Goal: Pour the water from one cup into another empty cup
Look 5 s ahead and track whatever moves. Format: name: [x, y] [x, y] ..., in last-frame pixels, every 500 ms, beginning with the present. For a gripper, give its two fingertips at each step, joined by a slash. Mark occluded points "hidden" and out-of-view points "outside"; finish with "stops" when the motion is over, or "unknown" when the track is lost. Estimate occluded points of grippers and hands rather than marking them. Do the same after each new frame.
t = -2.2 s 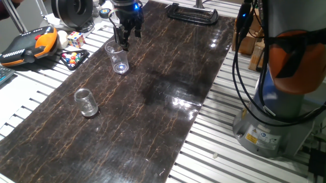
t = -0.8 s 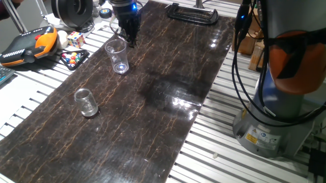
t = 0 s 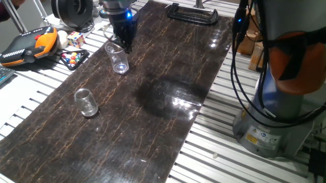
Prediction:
gripper: [129, 51]/[129, 51] [126, 54]/[126, 54] [124, 55]/[124, 55] [123, 58]/[123, 58] [122, 61]/[122, 61] [120, 63]/[120, 63] [118, 67]/[118, 67] [117, 72]/[117, 72] stops

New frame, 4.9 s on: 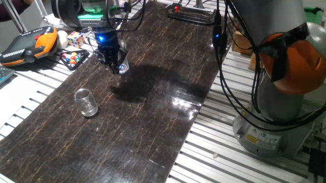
gripper: [115, 72]/[115, 72] [114, 73]/[114, 73] [111, 77]/[111, 77] [108, 79]/[109, 79] [105, 81]/[106, 81] [100, 81]/[107, 82] [94, 81]/[109, 84] [91, 83]/[110, 88] [90, 88]/[108, 93] stops

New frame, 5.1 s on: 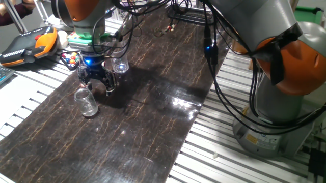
gripper: [89, 90]/[107, 94] [85, 91]/[104, 95] [83, 94]/[101, 98] [81, 96]/[100, 101] [81, 98]/[99, 103] [80, 100]/[98, 105] [79, 102]/[98, 106] stops

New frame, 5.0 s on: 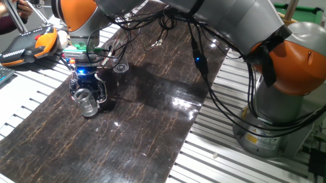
small clear glass jar: [86, 103] [86, 103] [86, 103] [86, 103] [86, 102] [88, 96] [90, 85] [92, 77] [95, 73] [96, 71] [97, 69]
gripper: [79, 104]/[98, 106] [79, 104]/[98, 107] [80, 106]/[96, 108] [81, 106]/[96, 108] [81, 104]/[97, 106] [81, 100]/[97, 102] [83, 87]/[100, 90] [88, 78]/[104, 80] [90, 77]/[105, 79] [92, 73]/[108, 75] [92, 73]/[108, 75]

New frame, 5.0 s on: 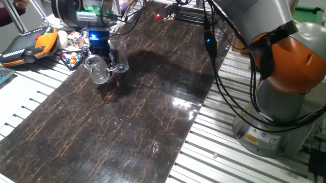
small clear glass jar: [97, 69] [99, 66] [100, 63] [105, 56] [109, 50] [109, 51] [109, 51] [109, 47] [111, 41] [113, 35] [116, 31]
gripper: [92, 73]/[108, 75] [92, 73]/[108, 76] [95, 66]/[111, 68] [102, 57]/[117, 60] [104, 54]/[119, 58] [104, 55]/[119, 58] [104, 55]/[118, 58] [104, 51]/[119, 55] [107, 43]/[121, 47] [109, 38]/[123, 43] [113, 33]/[126, 38]

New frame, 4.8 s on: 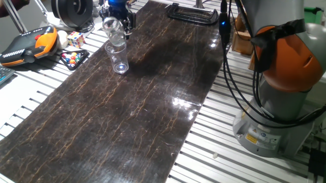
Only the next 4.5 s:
small clear glass jar: [115, 32] [118, 30] [118, 29] [119, 28] [120, 26] [123, 23] [124, 23] [124, 23] stops
gripper: [111, 35]/[125, 40] [115, 32]/[128, 37] [116, 32]/[129, 37] [116, 32]/[129, 37] [117, 29]/[130, 34] [122, 24]/[134, 30] stops

